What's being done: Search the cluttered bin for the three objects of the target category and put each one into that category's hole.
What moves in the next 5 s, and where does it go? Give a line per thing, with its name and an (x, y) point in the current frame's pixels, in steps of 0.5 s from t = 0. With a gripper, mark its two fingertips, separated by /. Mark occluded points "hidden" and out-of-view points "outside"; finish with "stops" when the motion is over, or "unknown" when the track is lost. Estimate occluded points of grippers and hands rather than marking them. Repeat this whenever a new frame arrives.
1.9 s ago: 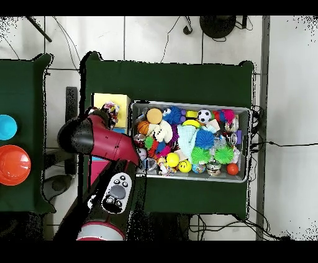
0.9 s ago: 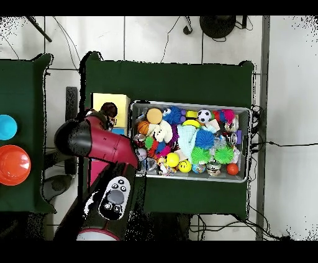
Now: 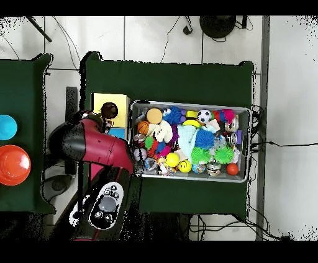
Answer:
gripper: (104, 113)/(108, 115) (105, 118)/(105, 118) (109, 116)/(109, 116) (133, 122)/(133, 122) (160, 126)/(160, 126) (164, 137)/(164, 137) (153, 143)/(162, 145) (150, 141)/(160, 143) (150, 142)/(159, 144) (149, 150)/(159, 151) (151, 162)/(160, 163)

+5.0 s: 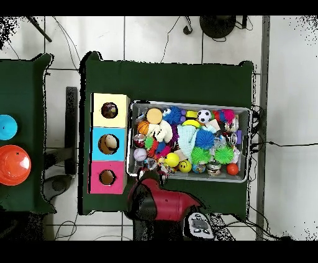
gripper: (151, 166)/(160, 167) (148, 176)/(158, 177) (149, 176)/(158, 177) (154, 180)/(163, 181) (162, 183)/(171, 184) (163, 183)/(173, 185) (162, 186)/(171, 187) (160, 184)/(170, 185) (160, 181)/(169, 182) stops

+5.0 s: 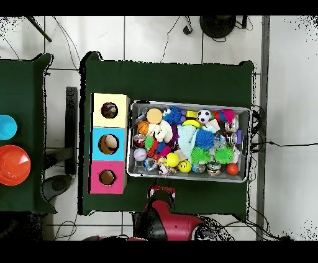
gripper: (161, 179)/(170, 181) (162, 177)/(171, 178) (162, 175)/(170, 176) (167, 174)/(167, 174) (165, 174)/(171, 175) (163, 174)/(172, 175) (164, 175)/(173, 176) (164, 176)/(173, 177) (163, 178)/(172, 179) (167, 178)/(176, 179) (169, 178)/(178, 179)

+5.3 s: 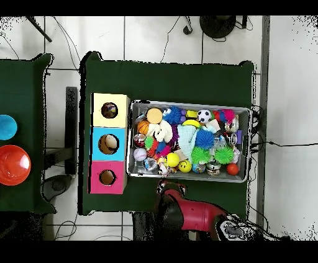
crumpled colourful paper ball: (166, 169) (166, 169) (166, 169) (166, 169) (166, 169) (166, 169) (166, 169) (166, 169) (166, 168) (167, 166) (167, 161)
gripper: (169, 179)/(178, 180) (165, 177)/(175, 179) (165, 173)/(174, 174) (159, 170)/(169, 170) (157, 166)/(166, 167) (156, 167)/(165, 167) (158, 171)/(167, 171) (160, 172)/(169, 173) (165, 171)/(167, 171) (167, 170)/(167, 170) (168, 164)/(168, 164)

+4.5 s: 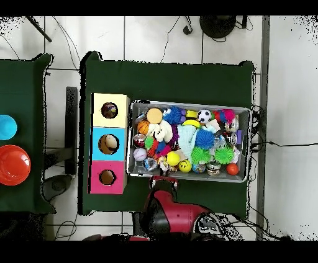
crumpled colourful paper ball: (167, 166) (167, 161) (166, 157) (160, 154) (149, 149) (139, 143) (132, 135) (128, 124) (127, 115) (121, 108) (114, 104)
plain yellow ball: (173, 158) (177, 155) stops
gripper: (167, 170)/(167, 170) (168, 164)/(168, 164) (167, 159)/(167, 159) (162, 156)/(162, 156) (151, 153)/(151, 153) (140, 148)/(140, 148) (132, 139)/(132, 139) (129, 128)/(129, 128) (127, 116)/(127, 116) (121, 111)/(121, 111) (115, 106)/(115, 106)

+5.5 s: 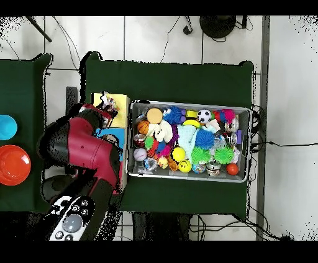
crumpled colourful paper ball: (107, 102) (108, 104) (108, 107) (109, 110) stops
gripper: (109, 104)/(109, 104) (107, 106)/(107, 106) (107, 101)/(117, 106) (108, 98)/(118, 104) (107, 100)/(117, 106) (119, 106)/(119, 106) (134, 113)/(134, 113) (141, 124)/(141, 124) (146, 133)/(146, 133) (157, 139)/(157, 139) (169, 146)/(169, 146)

